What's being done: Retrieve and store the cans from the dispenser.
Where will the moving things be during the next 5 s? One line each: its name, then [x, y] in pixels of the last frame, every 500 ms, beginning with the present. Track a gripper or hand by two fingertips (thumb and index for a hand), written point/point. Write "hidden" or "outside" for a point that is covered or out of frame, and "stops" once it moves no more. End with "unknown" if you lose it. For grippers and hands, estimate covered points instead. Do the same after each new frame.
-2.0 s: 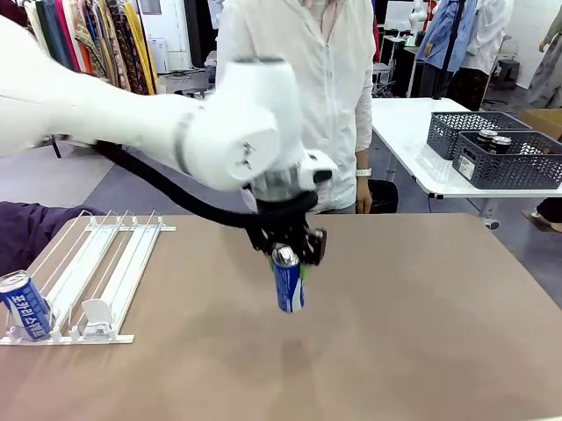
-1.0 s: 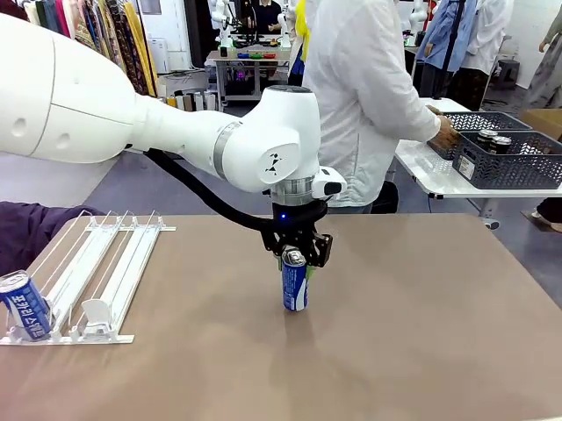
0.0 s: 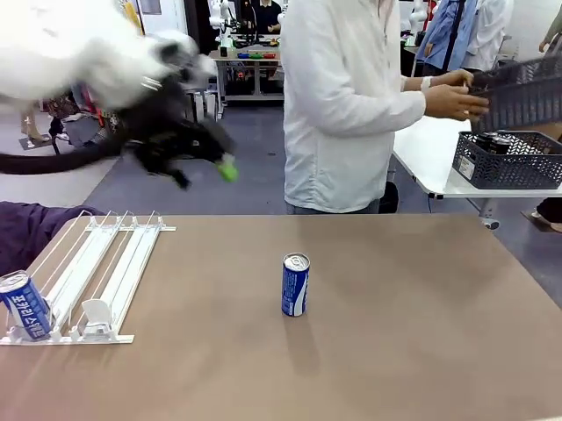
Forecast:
blue drink can: [295, 285] [295, 285] [295, 285] [295, 285] [295, 285] [295, 285] [295, 285] [295, 285] [295, 285] [334, 254] [434, 216]
dark gray plastic basket: [522, 95] [458, 232] [446, 254] [452, 260] [458, 266] stops
hand on the left: [470, 89]/[489, 103] [390, 173]/[387, 200] [344, 197]/[340, 220] [288, 209]/[283, 227] [232, 222]/[226, 233] [230, 221]/[225, 233] [229, 220]/[224, 232] [266, 200]/[267, 209] [313, 250]/[275, 272] [348, 225]/[342, 258] [432, 188]/[454, 208]
hand on the right: [465, 83]/[474, 83] [443, 178]/[450, 182] [413, 202]/[422, 204] [380, 209]/[388, 214] [348, 216]/[355, 225] [346, 217]/[352, 227] [345, 218]/[350, 230] [349, 216]/[355, 225] [359, 212]/[365, 220] [370, 216]/[375, 225] outside
robot's left gripper: [219, 174]/[179, 184] [11, 150]/[0, 194] outside outside outside outside outside [9, 262]/outside [44, 271]/outside [46, 296]/outside [45, 299]/outside

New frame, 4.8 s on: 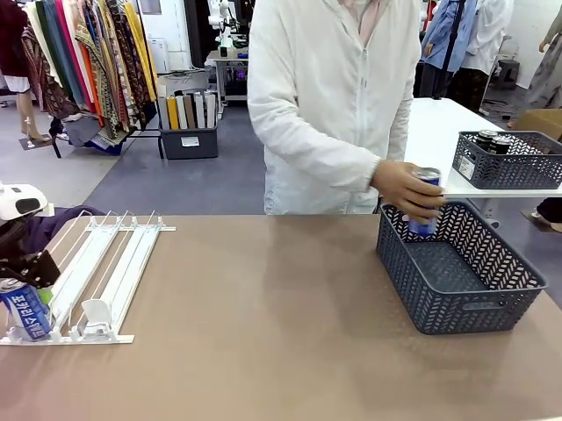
blue drink can: [424, 202] [449, 239] stops
blue drink can: [26, 306] [26, 308] hidden hidden hidden hidden [27, 196] [259, 230] [276, 266] [276, 280] [279, 281]
hand on the left: [421, 170]/[443, 191] [448, 215]/[471, 233] [373, 207]/[385, 221] [298, 199]/[299, 208] [254, 208]/[248, 216] [244, 218]/[238, 227] [234, 221]/[228, 232] outside outside outside outside
hand on the right: outside outside outside [348, 217]/[352, 227] [345, 215]/[351, 225] [342, 215]/[348, 224] [340, 218]/[346, 228] [341, 215]/[348, 225] [340, 216]/[346, 225] [364, 218]/[369, 229] [386, 216]/[393, 225]
robot's left gripper: [45, 301]/outside [40, 302]/[4, 302] [38, 303]/[7, 303] [10, 274]/outside outside outside [10, 177]/outside [268, 224]/[241, 224] [285, 271]/[263, 257] [282, 282]/[263, 269] [287, 283]/[266, 270]

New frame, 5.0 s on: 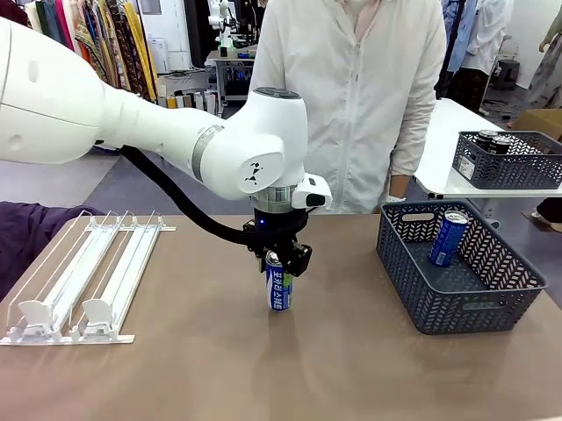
blue drink can: [279, 281] [279, 286] [279, 286] [284, 280] [335, 212] [411, 230] [413, 239] stops
hand on the left: outside outside [270, 218]/[263, 228] [251, 217]/[244, 227] outside outside outside outside outside outside [371, 195]/[368, 229]
hand on the right: [386, 216]/[393, 225] [378, 214]/[384, 224] [330, 195]/[330, 205] [287, 244]/[293, 260] [326, 188]/[337, 206] [400, 218]/[424, 225] [393, 189]/[416, 193] [366, 205]/[380, 213] [355, 218]/[361, 227] [407, 213]/[417, 220] [459, 209]/[472, 213]
robot's left gripper: [287, 283]/[266, 270] [295, 268]/[260, 250] [245, 210]/[206, 213] [60, 148]/[58, 193] outside/[4, 231] outside/[6, 221] stops

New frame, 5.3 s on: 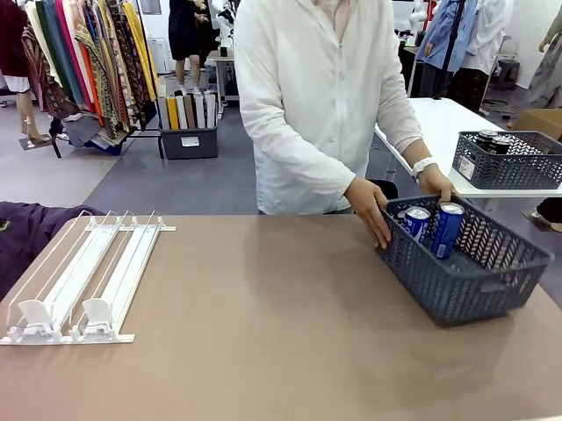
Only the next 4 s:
blue drink can: [446, 231] [410, 164] [425, 98] hidden hidden [442, 132] stops
blue drink can: [413, 233] [390, 169] [434, 103] hidden hidden [454, 138] stops
dark gray plastic basket: [461, 259] [450, 181] [474, 98] [450, 116] [458, 135] [472, 135] stops
hand on the left: [387, 204]/[390, 239] [382, 149]/[396, 174] [441, 91]/[458, 104] [438, 114]/[447, 124] [444, 130]/[451, 141] [397, 154]/[400, 169] [270, 220]/[263, 231] [219, 217]/[212, 227] outside
hand on the right: [443, 201]/[455, 203] [421, 145]/[430, 146] [419, 82]/[428, 80] [401, 94]/[408, 93] outside [408, 140]/[419, 140] [376, 212]/[384, 213] [331, 220]/[337, 229] [332, 222]/[338, 232]

